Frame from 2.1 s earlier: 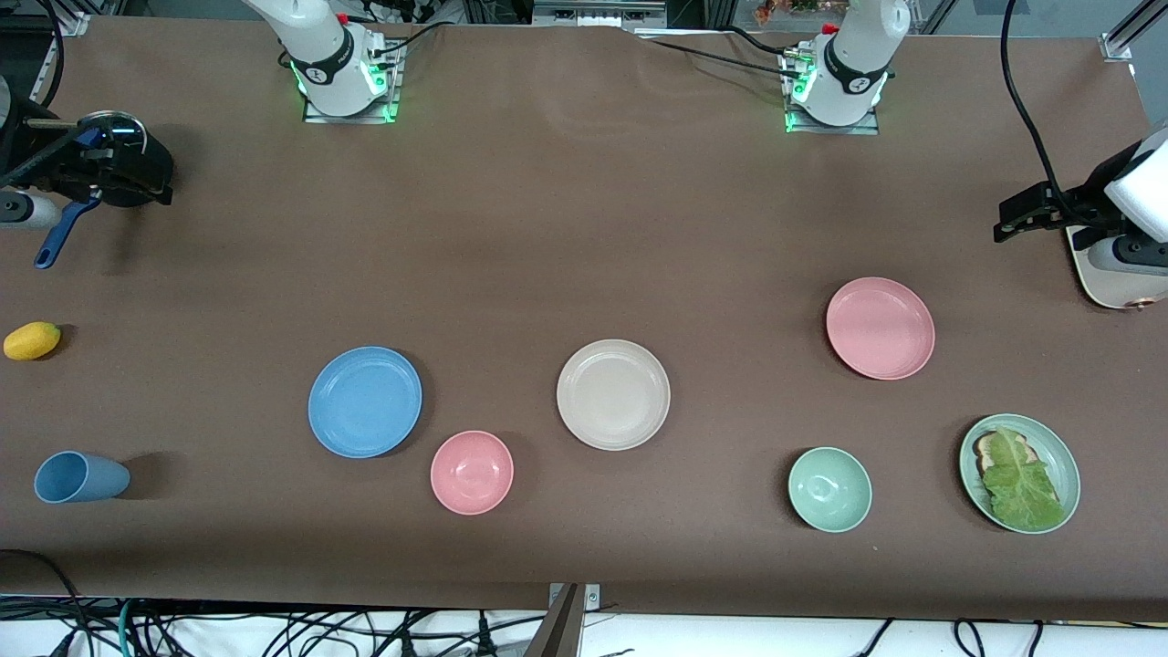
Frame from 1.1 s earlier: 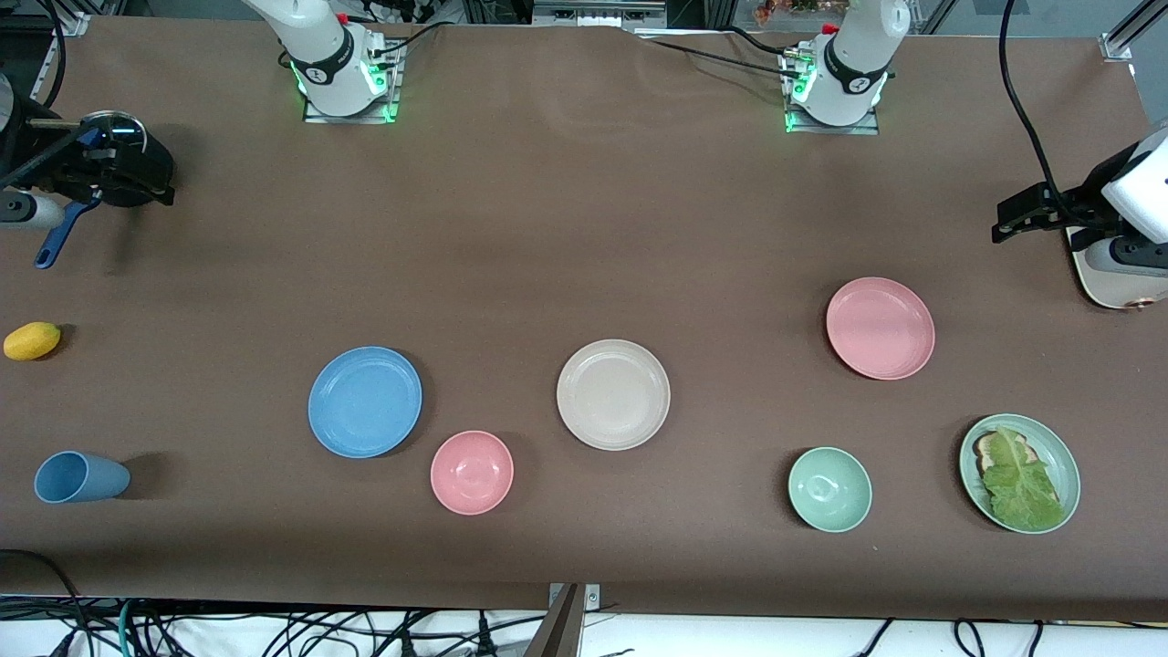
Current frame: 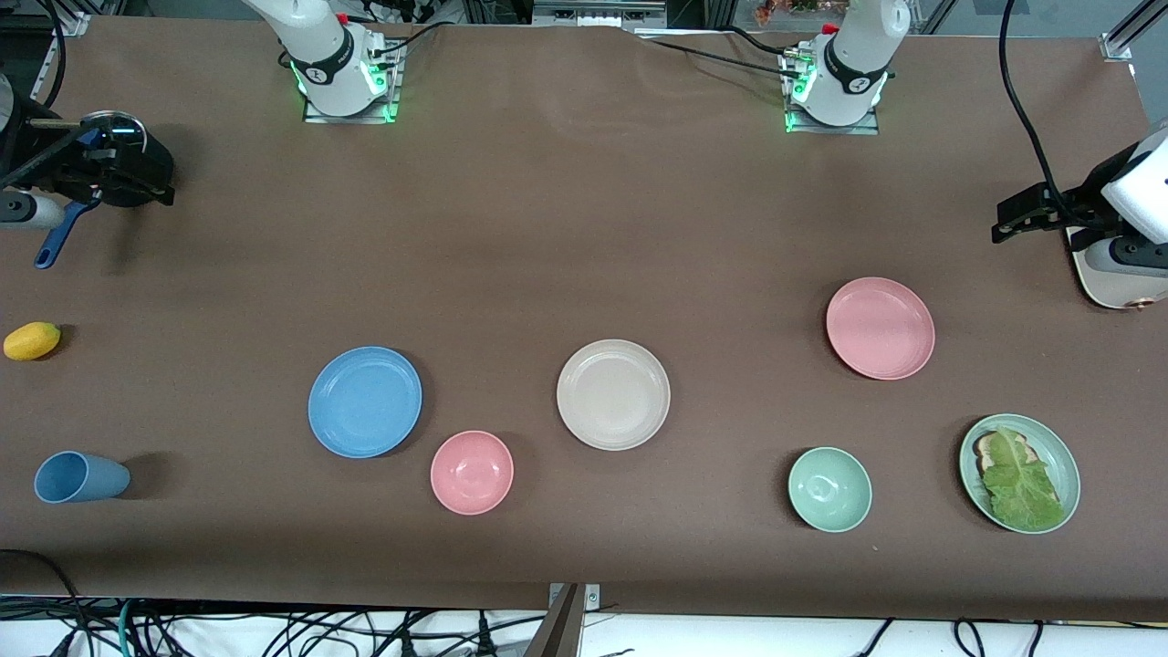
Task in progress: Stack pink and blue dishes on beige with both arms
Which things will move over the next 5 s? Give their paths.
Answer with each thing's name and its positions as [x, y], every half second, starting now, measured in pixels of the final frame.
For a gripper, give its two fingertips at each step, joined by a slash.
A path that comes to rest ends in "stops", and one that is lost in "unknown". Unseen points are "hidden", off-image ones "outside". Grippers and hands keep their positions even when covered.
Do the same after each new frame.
robot's left gripper: [997, 235]/[1070, 242] [995, 235]/[1068, 243] [983, 254]/[1053, 261] [957, 297]/[1021, 304] [927, 319]/[985, 326] [908, 352]/[962, 358] [931, 355]/[978, 365] [927, 342]/[966, 359] [912, 337]/[947, 357] [902, 328]/[936, 349] [907, 316]/[941, 336]

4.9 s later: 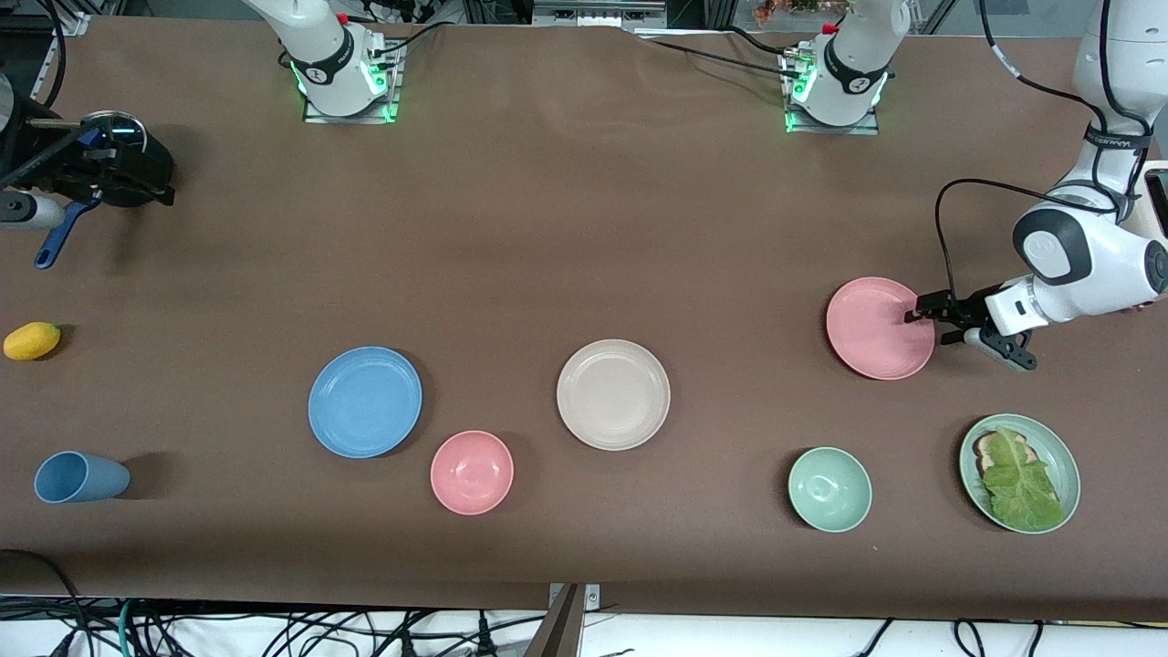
pink plate: [880, 328] [880, 328] [875, 324] [852, 327] [818, 337] [784, 347] [707, 360] [642, 373] [612, 385] [610, 391] [613, 394]
robot's left gripper: [908, 320]/[943, 340] [902, 313]/[933, 325] [907, 315]/[921, 320] [912, 316]/[914, 317] [899, 329]/[901, 329] [844, 350]/[846, 350] [755, 360]/[758, 360] [683, 365]/[686, 365] [655, 370]/[658, 369] [657, 377]/[660, 376] [660, 381]/[673, 380]
robot's right gripper: [94, 198]/[168, 199] [92, 200]/[167, 201] [91, 200]/[165, 201] [91, 201]/[166, 201] [91, 201]/[166, 201] [91, 201]/[166, 201] [89, 201]/[164, 202] [96, 204]/[170, 205] [122, 235]/[193, 233] [178, 301]/[244, 296] [232, 345]/[293, 340]

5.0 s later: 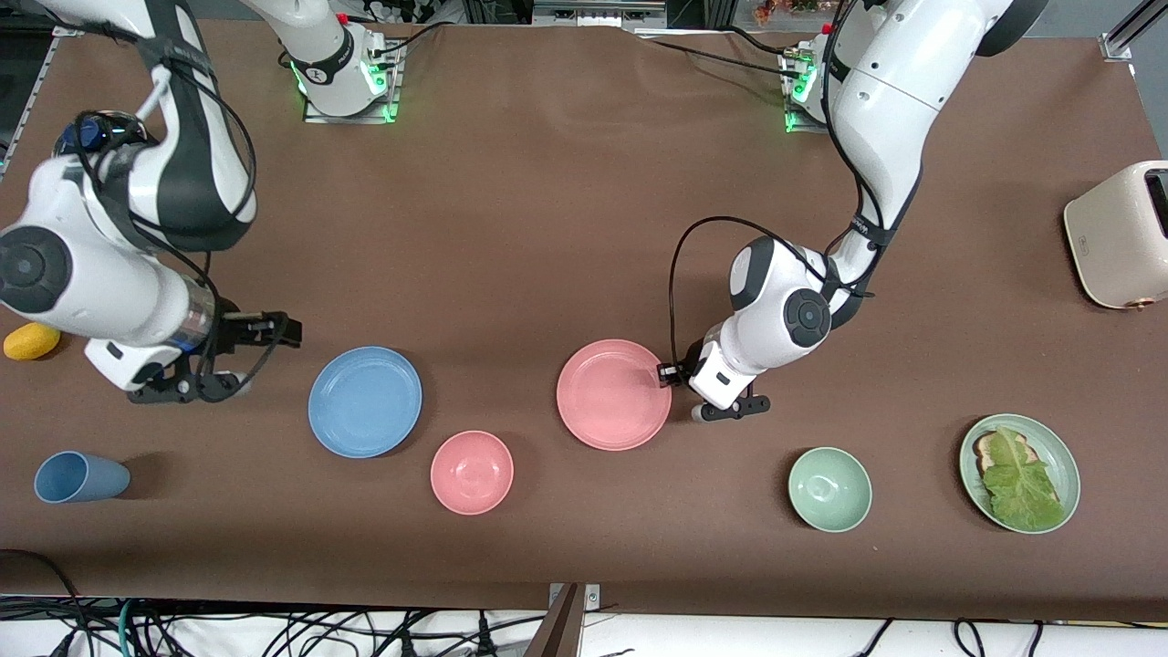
blue plate: [365, 401] [365, 401] [365, 401] [365, 401] [365, 402] [369, 403] [376, 400] [433, 386] [544, 372] [611, 373] [616, 381]
robot's left gripper: [660, 382]/[673, 380] [670, 383]/[692, 381] [757, 371]/[790, 374] [872, 364]/[917, 372] [929, 334]/[996, 343] [961, 282]/[1036, 292] [986, 262]/[1066, 271] [987, 244]/[1065, 254] [1003, 246]/[1080, 253] stops
robot's right gripper: [236, 349]/[296, 344] [269, 390]/[324, 385] [281, 400]/[332, 396] [286, 406]/[330, 403] [301, 407]/[327, 405] [314, 406]/[319, 406] [312, 408]/[314, 407] [353, 393]/[356, 393] [491, 365]/[493, 365] [560, 356]/[562, 357] [560, 370]/[562, 371]

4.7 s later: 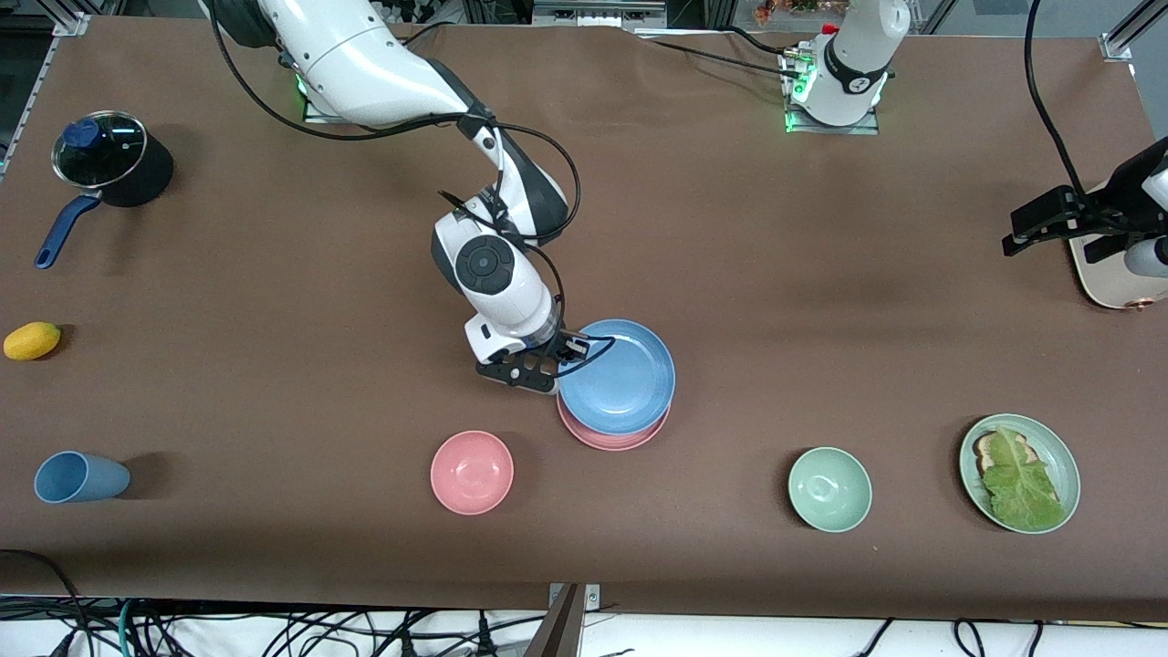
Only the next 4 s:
robot's right gripper: [563, 360]/[565, 361] [557, 373]/[559, 374] [542, 372]/[570, 380] [464, 372]/[514, 382] [332, 344]/[394, 345] [252, 274]/[317, 271] [154, 201]/[225, 195] [151, 196]/[224, 190] [138, 196]/[212, 190]

